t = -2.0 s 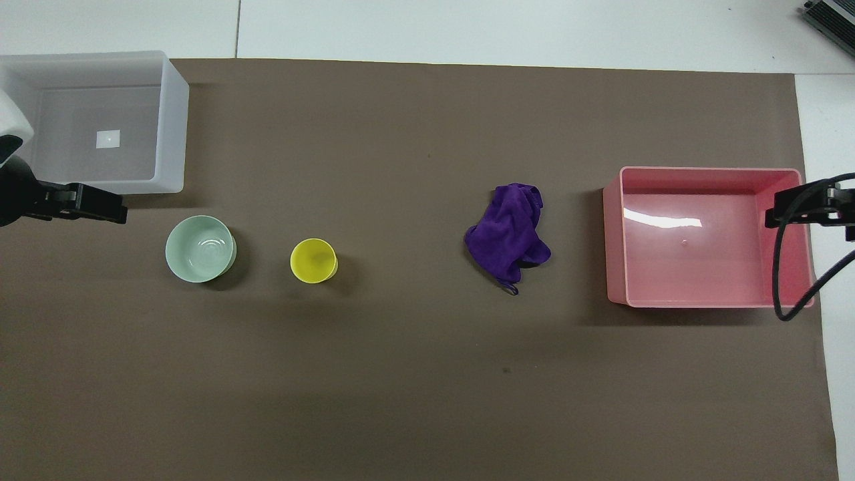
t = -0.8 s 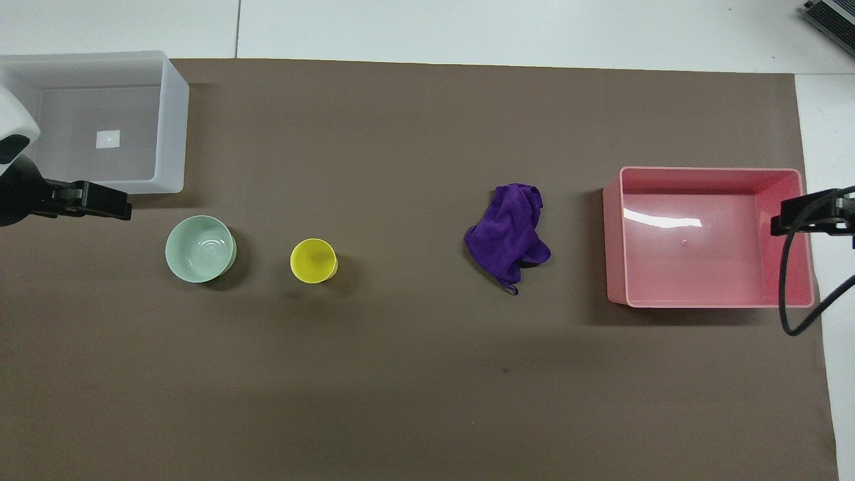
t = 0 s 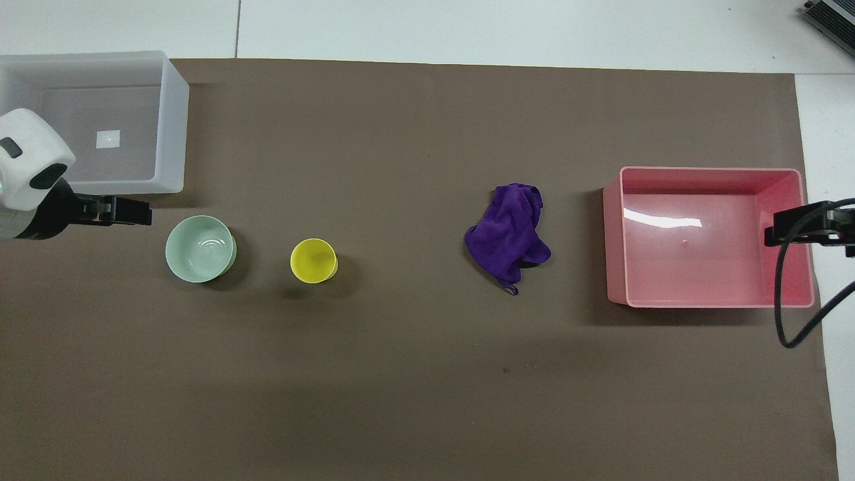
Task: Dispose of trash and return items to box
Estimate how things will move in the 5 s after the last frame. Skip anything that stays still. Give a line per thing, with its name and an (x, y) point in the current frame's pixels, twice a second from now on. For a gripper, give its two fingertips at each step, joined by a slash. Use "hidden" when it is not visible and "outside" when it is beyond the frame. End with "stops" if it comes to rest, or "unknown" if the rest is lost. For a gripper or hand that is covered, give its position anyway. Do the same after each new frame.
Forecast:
pale green bowl: (200, 249) (200, 249) (200, 249) (200, 249) (200, 249) (201, 243) (186, 225) (122, 188) (93, 145) (66, 107) (80, 104)
purple cloth: (508, 237) (508, 237) (508, 237) (508, 237) (508, 237) (508, 237) (508, 236) (510, 232) (518, 222) (545, 215) (617, 209)
robot's left gripper: (147, 217)/(83, 216) (167, 229)/(110, 229) (189, 241)/(137, 242) (193, 243)/(144, 246) (194, 245)/(146, 249) (185, 243)/(175, 244) (165, 232)/(163, 232) (87, 195)/(86, 195) (56, 151)/(55, 151) (29, 112)/(27, 112) (50, 114)/(48, 114)
robot's right gripper: (848, 247)/(772, 237) (838, 240)/(763, 231) (792, 209)/(724, 200) (638, 190)/(584, 186) (564, 209)/(516, 209) (540, 217)/(494, 218) (534, 221)/(496, 221) (515, 219)/(511, 219) (524, 204)/(520, 204) (555, 200)/(551, 199) (638, 189)/(634, 189)

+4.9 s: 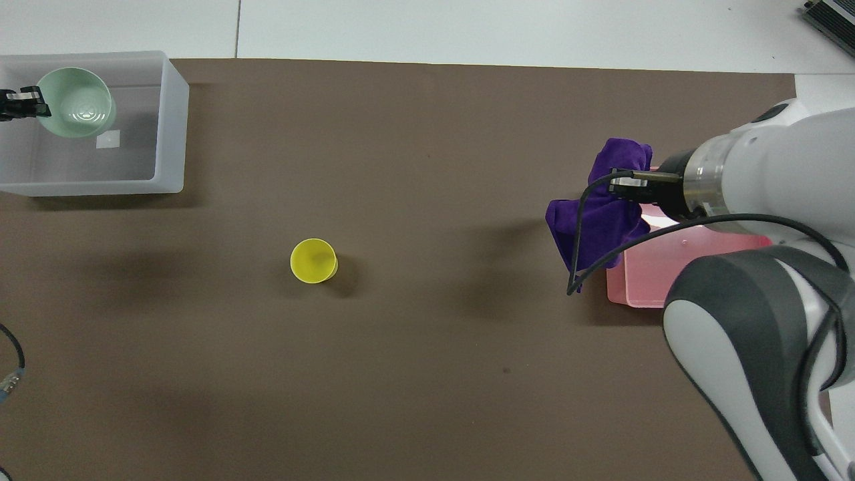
pale green bowl: (76, 102) (99, 115) (107, 125) stops
yellow cup: (314, 261) (314, 261) (314, 261) (314, 261) (314, 261) (314, 261) (314, 261) (314, 261) (314, 261) (314, 259) (294, 237)
purple cloth: (601, 211) (692, 201) (733, 223) (709, 236) (684, 245) stops
robot's left gripper: (45, 112)/(44, 112) (71, 125)/(70, 126) (81, 134)/(76, 135) (87, 123)/(52, 129) (108, 123)/(54, 125) (183, 174)/(129, 171) (262, 218)/(211, 213) (310, 251)/(261, 245) (313, 259)/(272, 254) (302, 258)/(296, 257) (292, 245)/(291, 245)
robot's right gripper: (622, 192)/(618, 191) (723, 181)/(719, 180) (764, 207)/(761, 207) (732, 217)/(728, 217) (704, 230)/(701, 230) (699, 233)/(683, 232) (724, 225)/(676, 221) (761, 217)/(706, 210) (806, 219)/(743, 211) (796, 220)/(733, 211) (829, 233)/(758, 224)

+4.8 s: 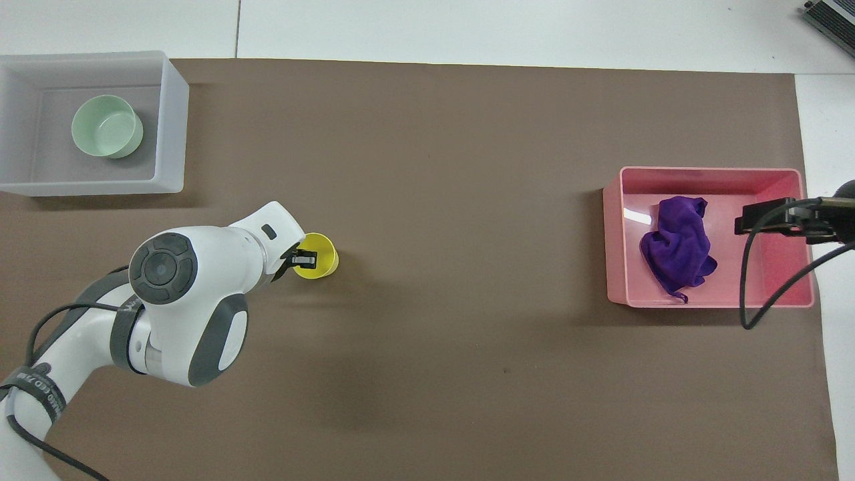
yellow cup: (315, 255) (248, 199) (176, 158) (110, 134) (78, 113) (78, 113) (89, 115) (99, 121) stops
robot's left gripper: (299, 253)/(298, 253) (231, 200)/(230, 200) (151, 160)/(150, 160) (80, 136)/(78, 136) (49, 116)/(47, 116) (54, 119)/(52, 119) (65, 116)/(64, 117) (78, 128)/(77, 128) (81, 127)/(76, 128) (86, 118)/(57, 121) (119, 132)/(75, 131)
robot's right gripper: (809, 235)/(741, 226) (845, 238)/(770, 230) (854, 238)/(778, 230) (847, 244)/(771, 236) (841, 245)/(766, 236) (837, 246)/(762, 237) (836, 242)/(761, 233) (834, 243)/(759, 234) (833, 244)/(759, 235) (832, 244)/(758, 235) (826, 240)/(752, 231)

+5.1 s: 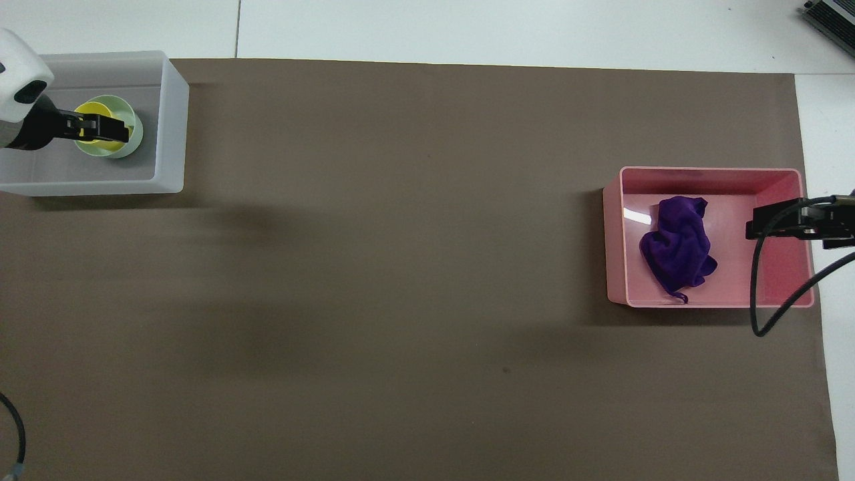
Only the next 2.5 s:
robot's left gripper: (127, 138)/(80, 136) (147, 202)/(89, 192) (144, 217)/(78, 204) (124, 210)/(55, 197) (123, 216)/(55, 203) (123, 214)/(54, 205)

